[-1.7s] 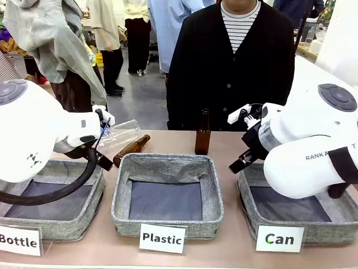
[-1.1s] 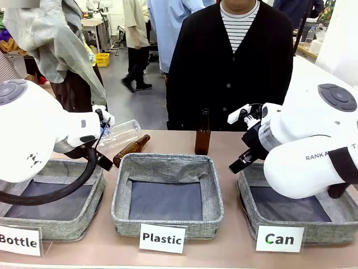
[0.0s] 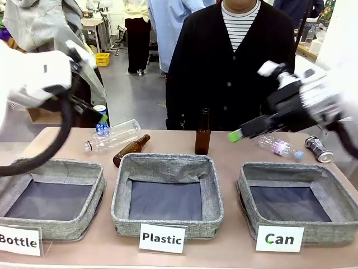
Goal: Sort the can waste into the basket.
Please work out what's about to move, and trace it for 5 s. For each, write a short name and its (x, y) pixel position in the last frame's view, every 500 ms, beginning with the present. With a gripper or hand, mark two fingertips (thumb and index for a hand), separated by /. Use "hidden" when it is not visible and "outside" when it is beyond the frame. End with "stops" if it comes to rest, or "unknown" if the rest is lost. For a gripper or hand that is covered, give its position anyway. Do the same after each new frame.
small plastic bottle with blue cap: (279, 147) (279, 147) (279, 147) (279, 147) (279, 147) (276, 125) (272, 98) (268, 72) (226, 118) (198, 159) (186, 182)
human hand: outside outside (202, 100)/(204, 107) (230, 95)/(234, 97) (273, 130)/(271, 142) (276, 118)/(276, 129) (269, 92)/(273, 100) (262, 66)/(270, 70) (230, 114)/(219, 122) (211, 135)/(194, 144) (206, 125)/(194, 133)
robot's left gripper: (103, 123)/(83, 108) (60, 95)/(53, 100) outside (3, 112)/(8, 125) (16, 123)/(17, 136) (54, 112)/(41, 114) (65, 102)/(53, 91) (58, 101)/(46, 91) (72, 103)/(69, 90) (73, 112)/(71, 98) (84, 119)/(86, 107)
robot's right gripper: (244, 139)/(226, 141) (310, 131)/(318, 126) (345, 179)/outside (341, 176)/outside (347, 177)/outside stops

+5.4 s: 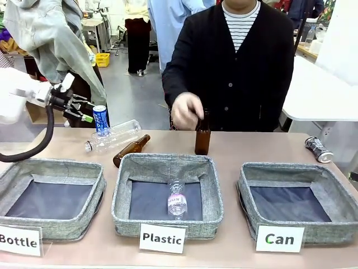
blue Pocari Sweat can: (101, 120) (100, 120) (99, 120) (96, 114) (72, 92) (31, 89) (27, 123) (89, 113) (169, 92) (224, 106) (264, 142)
human hand: (202, 118)/(194, 124) outside outside outside outside outside (181, 108)/(178, 111) (160, 119)/(148, 119) (133, 134)/(109, 129) (122, 140)/(95, 133) (122, 140)/(97, 134)
robot's left gripper: (91, 121)/(94, 109) (98, 123)/(103, 113) (109, 119)/(109, 119) (106, 116)/(107, 115) (86, 85)/(87, 84) (33, 99)/(37, 98) (42, 142)/(46, 140) (46, 131)/(50, 129) (161, 113)/(165, 111) (270, 120)/(271, 118) (302, 171)/(302, 170)
robot's right gripper: (347, 176)/outside (347, 176)/outside (347, 176)/outside (347, 176)/outside (347, 176)/outside (347, 176)/outside (347, 176)/outside (348, 177)/outside outside outside outside

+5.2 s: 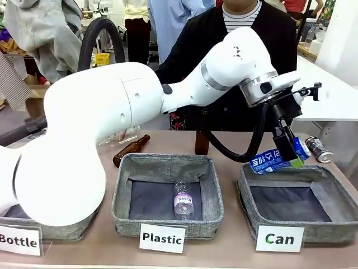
blue Pocari Sweat can: (280, 156) (297, 166) (302, 178) (298, 195) (290, 207) (282, 205) (279, 198) stops
small plastic bottle with blue cap: (183, 202) (183, 202) (183, 202) (183, 202) (188, 200) (194, 197) stops
large clear plastic bottle: (114, 136) hidden hidden hidden (147, 173) (148, 197) stops
human hand: (122, 140)/(97, 134) outside outside outside (158, 159)/(128, 167) (158, 163)/(128, 174) outside outside outside outside outside
robot's left gripper: (301, 172)/(302, 171) (314, 177)/(314, 175) (332, 198)/(330, 195) (327, 195)/(316, 178) (321, 199)/(309, 178) (318, 196)/(305, 174) (309, 183)/(295, 164) (303, 177)/(287, 161) (267, 168)/(237, 168) (242, 128)/(213, 151) (127, 93)/(124, 123)
robot's right gripper: outside outside outside outside outside outside outside outside outside outside (330, 142)/(343, 113)

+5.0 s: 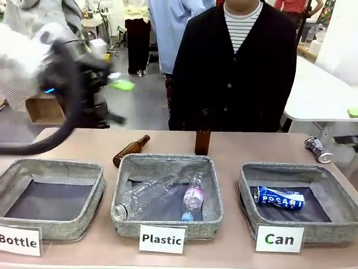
brown glass bottle: (203, 133) (203, 133) (203, 133) (203, 133) (203, 133) (199, 125) (171, 108) (131, 110) (95, 143) (77, 179) (60, 193)
human hand: outside outside outside (215, 130)/(201, 138) (213, 136)/(203, 141) (208, 133)/(202, 135) (181, 118)/(172, 119) (142, 124)/(127, 121) (110, 154)/(85, 146) (92, 178)/(65, 171) (90, 170)/(69, 172)
robot's left gripper: (127, 93)/(124, 123) (104, 97)/(105, 126) (104, 97)/(105, 126) (104, 97)/(105, 126) (75, 107)/(82, 135) (82, 114)/(84, 141) (64, 113)/(67, 141) (58, 113)/(59, 140) outside outside outside
robot's right gripper: (330, 142)/(343, 113) (268, 147)/(274, 117) (261, 148)/(265, 119) (263, 148)/(267, 119) (316, 122)/(319, 98) outside outside outside (357, 110)/(333, 113) (350, 103)/(325, 105) (345, 108)/(321, 112)

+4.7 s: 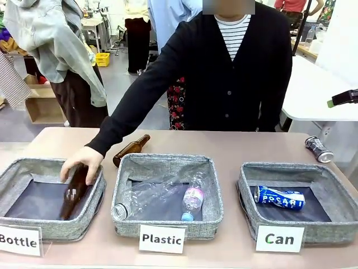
dented black can: (319, 150) (319, 150) (319, 150) (319, 150) (319, 150) (319, 150) (319, 150) (319, 150) (318, 149) (317, 147) (329, 139)
brown glass bottle: (75, 191) (50, 194) (43, 194) (44, 194) (46, 194) (49, 194) (59, 194) (74, 195) (78, 195) (73, 195) (70, 195)
human hand: (88, 184)/(63, 180) (91, 161)/(73, 166) (133, 115)/(126, 116) (173, 113)/(171, 115) outside outside outside (198, 108)/(197, 113) (184, 116)/(180, 120) (160, 129)/(150, 131) (144, 145)/(123, 149)
robot's left gripper: outside outside outside (30, 134)/(14, 159) (59, 138)/(42, 160) (54, 137)/(38, 159) stops
robot's right gripper: (349, 103)/(325, 106) (337, 115)/(315, 120) (319, 124)/(299, 129) (311, 133)/(292, 138) (314, 135)/(295, 140) (326, 136)/(305, 141) (325, 141)/(304, 145) (316, 146)/(298, 148) (313, 150)/(300, 151) (310, 150)/(302, 150) (317, 138)/(309, 139)

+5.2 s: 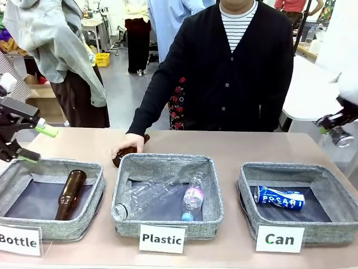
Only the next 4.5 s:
dented black can: (337, 133) (331, 141) (320, 159) (321, 180) (321, 197) (321, 197) (320, 198) (316, 198) stops
brown glass bottle: (70, 195) (70, 195) (70, 195) (70, 195) (70, 195) (68, 195) (60, 196) stops
brown glass bottle: (130, 151) (130, 151) (127, 143) (103, 148) (82, 160) (77, 188) (75, 194) stops
human hand: (139, 153)/(113, 157) (139, 153)/(114, 157) (134, 149)/(110, 145) (112, 156)/(83, 154) (94, 167)/(60, 167) (89, 191)/(57, 194) (90, 184)/(64, 187) (125, 142)/(111, 143) (154, 120)/(148, 121) (177, 129)/(168, 131)
robot's left gripper: (54, 137)/(38, 159) (54, 137)/(38, 159) (54, 137)/(38, 159) (39, 129)/(24, 153) outside outside outside (10, 115)/outside (44, 114)/(31, 140) (58, 117)/(49, 144)
robot's right gripper: (327, 130)/(318, 132) (316, 135)/(312, 142) (302, 156)/(304, 166) (302, 157)/(307, 172) (303, 153)/(310, 175) (303, 149)/(308, 166) (299, 144)/(304, 135) (305, 131)/(316, 103) (303, 132)/(313, 106) (304, 132)/(314, 107)

